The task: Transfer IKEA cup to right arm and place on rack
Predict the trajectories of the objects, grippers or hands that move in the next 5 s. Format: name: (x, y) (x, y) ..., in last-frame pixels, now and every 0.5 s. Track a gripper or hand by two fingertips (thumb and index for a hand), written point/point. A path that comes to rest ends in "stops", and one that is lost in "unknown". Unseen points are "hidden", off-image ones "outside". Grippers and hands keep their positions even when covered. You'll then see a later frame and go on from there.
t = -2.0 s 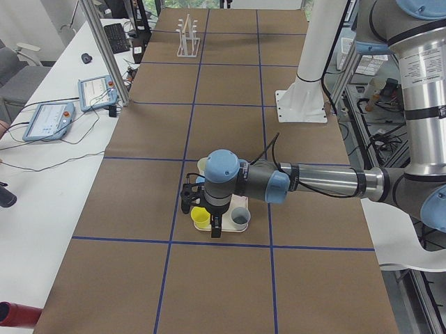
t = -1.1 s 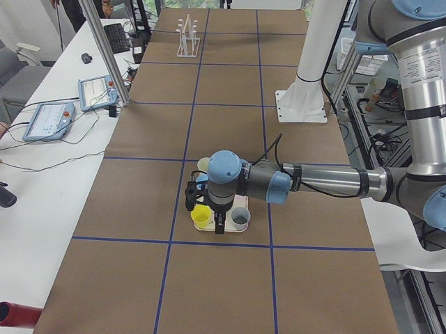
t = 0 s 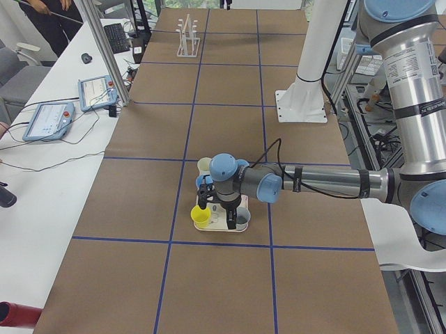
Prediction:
grey cup: (240, 219) (240, 219) (240, 219) (241, 216) (241, 211) (242, 205) (232, 178) (215, 137) (198, 96) (200, 69) (206, 51)
hand on the left: (48, 10)/(49, 15) outside outside outside outside (77, 54)/(77, 61) (78, 54)/(78, 61) (80, 55)/(81, 62) (82, 56)/(83, 62) outside outside
hand on the right: (63, 7)/(66, 10) (81, 15)/(85, 18) (99, 24)/(104, 25) (104, 32)/(111, 34) (95, 41)/(102, 43) (85, 50)/(92, 53) (82, 54)/(89, 58) (83, 55)/(89, 59) (85, 55)/(90, 60) outside outside
robot's left gripper: (233, 226)/(234, 205) (238, 231)/(238, 209) (243, 235)/(242, 214) (244, 234)/(244, 219) (244, 224)/(244, 223) (245, 209)/(245, 208) (231, 193)/(231, 193) (206, 146)/(206, 145) (203, 97)/(203, 96) (207, 69)/(206, 69) (217, 54)/(217, 54)
robot's right gripper: (229, 11)/(224, 6) (229, 11)/(224, 7) (229, 11)/(224, 7) (229, 11)/(224, 7) (229, 11)/(224, 7) (228, 11)/(223, 7) (225, 11)/(220, 6) (215, 12)/(212, 8) (206, 25)/(204, 23) (204, 33)/(204, 34) (210, 31)/(211, 37)

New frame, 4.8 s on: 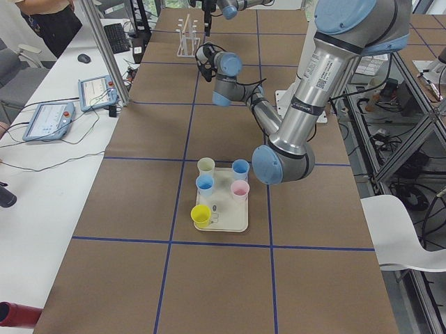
grey cup: (204, 54) (211, 46) (215, 39) (220, 36) (225, 33) (226, 33) (226, 33) (225, 32) (225, 30) (217, 28) (207, 25)
robot's left gripper: (213, 58)/(213, 57) (220, 50)/(220, 50) (222, 43)/(221, 43) (230, 39)/(229, 39) (233, 37)/(233, 37) (235, 37)/(234, 37) (234, 36)/(233, 36) (233, 37)/(233, 36) (236, 40)/(228, 34) (233, 55)/(222, 44) (229, 65)/(220, 53)
robot's right gripper: (208, 33)/(209, 37) (212, 27)/(215, 38) (219, 26)/(223, 41) (221, 23)/(225, 40) (221, 24)/(226, 41) (221, 24)/(226, 40) (222, 25)/(227, 41) (223, 27)/(227, 40) (222, 24)/(227, 38) (209, 21)/(212, 33) (196, 25)/(197, 30)

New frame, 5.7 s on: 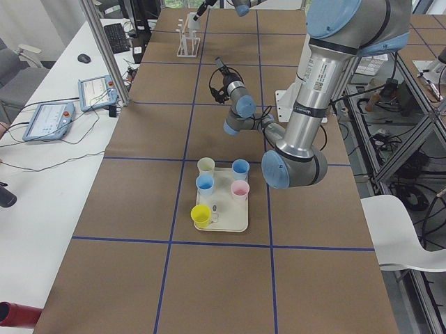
grey cup: (193, 21) (193, 24) (194, 27) (194, 30) (195, 32) (196, 35) stops
robot's left gripper: (227, 71)/(218, 59) (227, 74)/(218, 62) (227, 74)/(218, 62) (227, 74)/(218, 62) (225, 80)/(217, 67) (208, 93)/(204, 76) (183, 125)/(183, 104) (165, 198)/(169, 175) (168, 234)/(175, 211) (186, 236)/(192, 214) (192, 233)/(197, 213)
robot's right gripper: (195, 21)/(196, 19) (198, 22)/(198, 18) (196, 25)/(197, 21) (196, 31)/(196, 27) (194, 34)/(195, 28) (196, 35)/(196, 31) (203, 38)/(204, 35) (208, 42)/(208, 40) (210, 47)/(210, 44) (211, 51)/(211, 48) (212, 52)/(212, 49)

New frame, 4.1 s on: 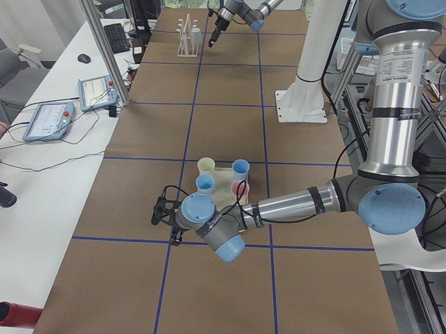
robot's left gripper: (173, 236)/(180, 213) (188, 235)/(194, 213) (193, 232)/(198, 214) (195, 228)/(198, 218) (197, 219)/(197, 219) (197, 206)/(197, 206) (183, 158)/(183, 158) (180, 107)/(180, 107) (200, 68)/(200, 67) (210, 48)/(210, 48) (217, 44)/(217, 44)
robot's right gripper: (210, 48)/(210, 45) (212, 51)/(211, 48) (212, 52)/(212, 49) (213, 53)/(212, 50) (213, 53)/(213, 50) (213, 53)/(213, 50) (210, 50)/(211, 51) (213, 42)/(213, 47) (214, 33)/(216, 44) (216, 22)/(220, 37) (215, 20)/(220, 36)

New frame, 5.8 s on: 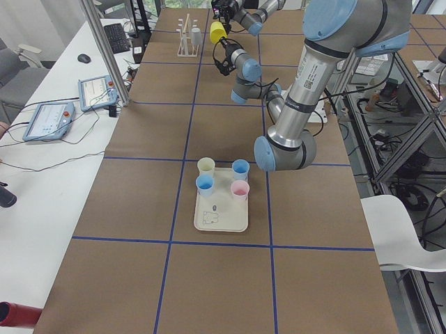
bright yellow cup: (217, 32) (219, 31) (221, 30) (221, 29) (219, 27) (216, 25) (203, 21) (196, 18) stops
robot's left gripper: (222, 41)/(222, 40) (224, 39)/(224, 39) (226, 39)/(225, 39) (226, 37)/(226, 37) (227, 39)/(223, 32) (228, 46)/(220, 32) (225, 60)/(219, 44) (224, 67)/(219, 52) (224, 70)/(219, 54) (224, 72)/(218, 56) (223, 74)/(218, 59)
robot's right gripper: (215, 21)/(220, 37) (215, 22)/(220, 37) (215, 23)/(220, 37) (215, 24)/(219, 36) (215, 23)/(219, 35) (210, 19)/(214, 31) (196, 17)/(199, 25) (190, 13)/(192, 15) (191, 11)/(192, 9) (192, 13)/(194, 10) (192, 17)/(195, 14)

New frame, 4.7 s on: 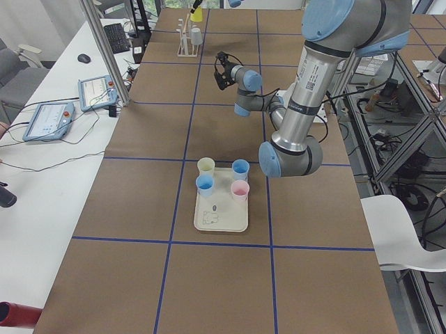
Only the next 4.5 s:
bright yellow cup: (197, 14) (196, 17) (195, 21) (195, 24) (196, 27) stops
robot's left gripper: (224, 73)/(218, 57) (223, 74)/(218, 59) (223, 75)/(217, 60) (223, 75)/(217, 60) (221, 77)/(216, 61) (212, 94)/(210, 76) (213, 100)/(214, 80) (216, 95)/(216, 75) (216, 105)/(216, 85) (209, 132)/(211, 112)
robot's right gripper: (192, 14)/(195, 11) (192, 19)/(194, 16) (191, 22)/(193, 18) (191, 23)/(193, 20) (191, 24)/(194, 19) (193, 26)/(194, 22) (191, 39)/(190, 35) (195, 38)/(193, 34) (202, 40)/(199, 37) (209, 41)/(207, 38)

